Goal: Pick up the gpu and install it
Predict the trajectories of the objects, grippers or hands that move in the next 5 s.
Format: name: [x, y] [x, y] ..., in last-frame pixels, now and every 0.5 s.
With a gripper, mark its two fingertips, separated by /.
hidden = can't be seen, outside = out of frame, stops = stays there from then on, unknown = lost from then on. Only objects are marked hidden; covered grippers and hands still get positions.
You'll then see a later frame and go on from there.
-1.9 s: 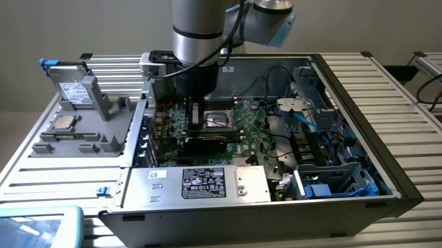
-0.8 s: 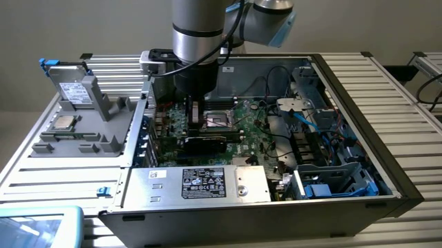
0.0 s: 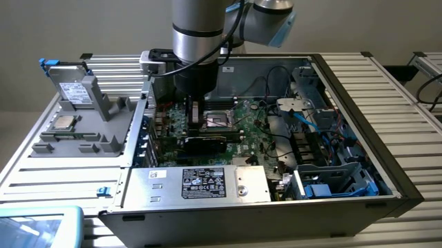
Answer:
gripper: [193, 134]/[193, 135] [190, 134]/[190, 135] [182, 136]/[182, 136] stops

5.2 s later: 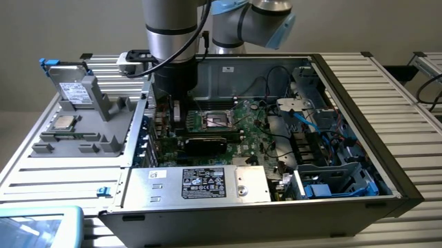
gripper: [181, 134]/[181, 134] [188, 132]/[188, 133] [197, 132]/[197, 132] [205, 131]/[205, 132] [212, 132]/[212, 133] [213, 133]/[214, 134] [213, 135]/[214, 136] [216, 138]/[216, 138] [216, 138]/[216, 139] [216, 140]/[216, 141] [216, 136]/[216, 137]

